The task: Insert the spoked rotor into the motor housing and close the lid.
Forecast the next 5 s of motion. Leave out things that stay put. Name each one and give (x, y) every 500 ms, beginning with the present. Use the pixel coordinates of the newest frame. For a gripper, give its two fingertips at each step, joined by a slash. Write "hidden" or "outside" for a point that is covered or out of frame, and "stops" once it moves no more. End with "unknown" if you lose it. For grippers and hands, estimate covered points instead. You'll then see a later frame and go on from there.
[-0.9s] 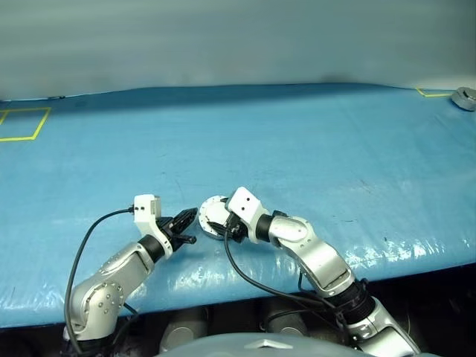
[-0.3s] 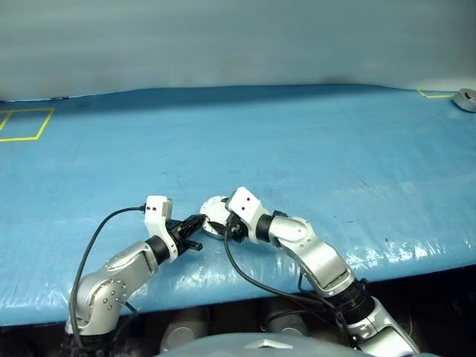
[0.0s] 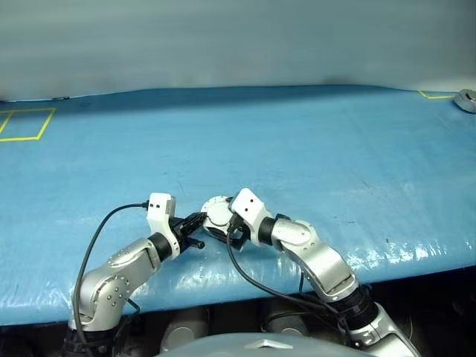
round metal motor housing with lid: (222, 218) (220, 218) (219, 218) (219, 218) (217, 218) (215, 218) (218, 201) (223, 172) (197, 184) (187, 193) (175, 183)
left gripper: (207, 213)/(205, 219) (204, 213)/(202, 218) (204, 212)/(202, 218) (204, 212)/(202, 218) (203, 210)/(201, 216) (201, 207)/(200, 213) (197, 194)/(197, 205) (190, 177)/(194, 195) (188, 173)/(192, 194) (191, 179)/(191, 195) (181, 170)/(182, 185)
right gripper: (206, 228)/(227, 199) (235, 210)/(257, 204) (242, 208)/(249, 213) (232, 208)/(238, 219) (228, 211)/(234, 222) (226, 216)/(232, 225) (229, 202)/(234, 212) (234, 174)/(238, 186) (210, 185)/(215, 197) (201, 193)/(207, 205) (223, 211)/(245, 201)

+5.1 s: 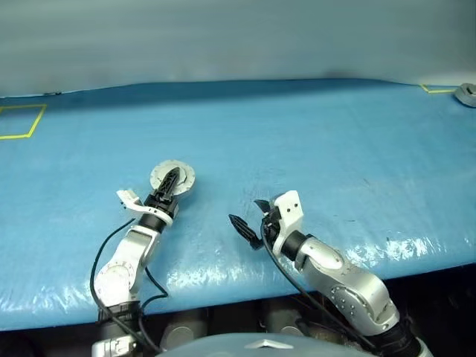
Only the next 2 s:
round metal motor housing with lid: (173, 180) (177, 159) (175, 148) (167, 157) (176, 153)
left gripper: (178, 167)/(179, 183) (183, 148)/(183, 162) (184, 136)/(183, 148) (165, 172)/(169, 180) (160, 196)/(190, 207)
right gripper: (229, 215)/(254, 200) (235, 214)/(262, 199) (239, 215)/(268, 200) (235, 216)/(263, 201) (239, 214)/(267, 198)

